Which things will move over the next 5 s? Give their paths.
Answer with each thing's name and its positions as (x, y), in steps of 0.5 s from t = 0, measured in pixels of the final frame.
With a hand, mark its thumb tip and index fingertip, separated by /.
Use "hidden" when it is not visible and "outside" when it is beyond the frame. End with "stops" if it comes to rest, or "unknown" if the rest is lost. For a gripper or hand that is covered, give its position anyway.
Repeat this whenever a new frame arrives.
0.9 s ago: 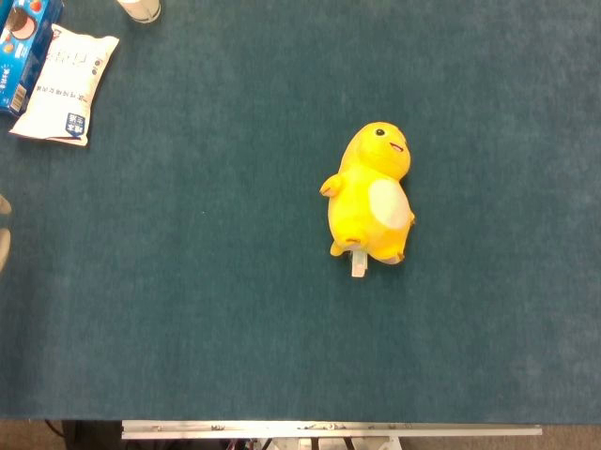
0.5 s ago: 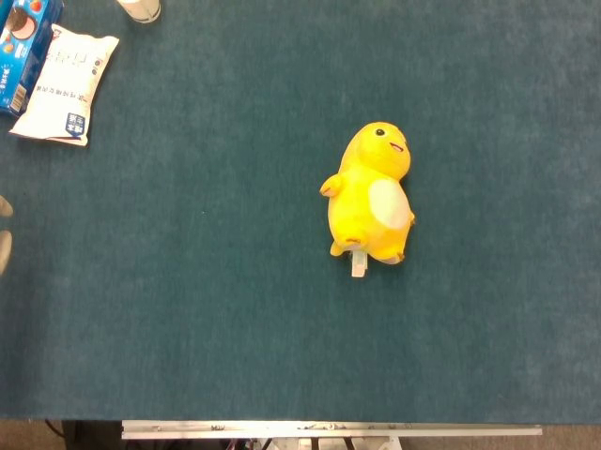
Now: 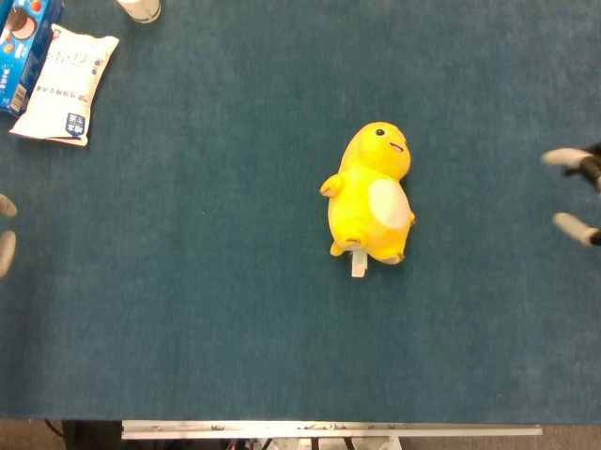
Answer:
left robot hand: (9, 234)/(13, 213) (0, 234)/(1, 210) outside outside outside outside outside outside outside outside outside
right robot hand: (557, 217)/(546, 157) (432, 245)/(393, 199) (390, 249)/(342, 214) (373, 247)/(328, 222) (370, 248)/(330, 227) (370, 247)/(331, 225) (370, 245)/(330, 222) (368, 242)/(327, 220) (380, 236)/(330, 201) (435, 209)/(383, 141) (553, 182)/(533, 92)

